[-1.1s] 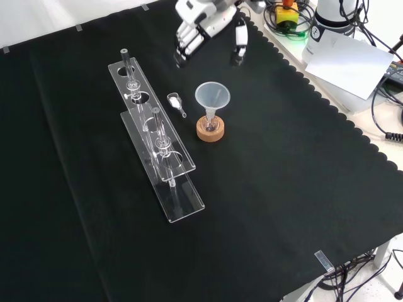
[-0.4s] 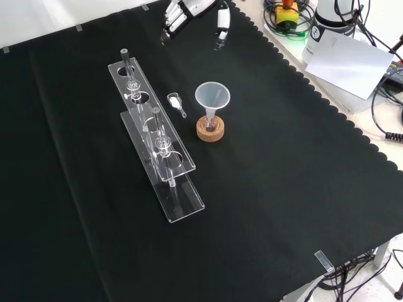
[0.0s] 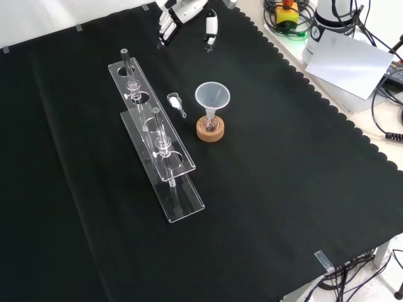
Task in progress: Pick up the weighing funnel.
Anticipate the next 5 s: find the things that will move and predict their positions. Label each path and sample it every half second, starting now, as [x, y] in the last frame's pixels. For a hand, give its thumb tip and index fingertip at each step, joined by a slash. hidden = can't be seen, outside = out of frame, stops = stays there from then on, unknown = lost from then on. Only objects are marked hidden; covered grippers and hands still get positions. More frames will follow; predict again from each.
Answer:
white robot hand: [208, 51]/[160, 48] [195, 52]/[152, 48] [193, 77]/[154, 79] [192, 84]/[156, 86] [191, 91]/[157, 93] [191, 95]/[158, 96] [188, 101]/[160, 101] [187, 101]/[161, 103] [186, 101]/[161, 103] [186, 103]/[161, 104] [185, 103]/[164, 104]

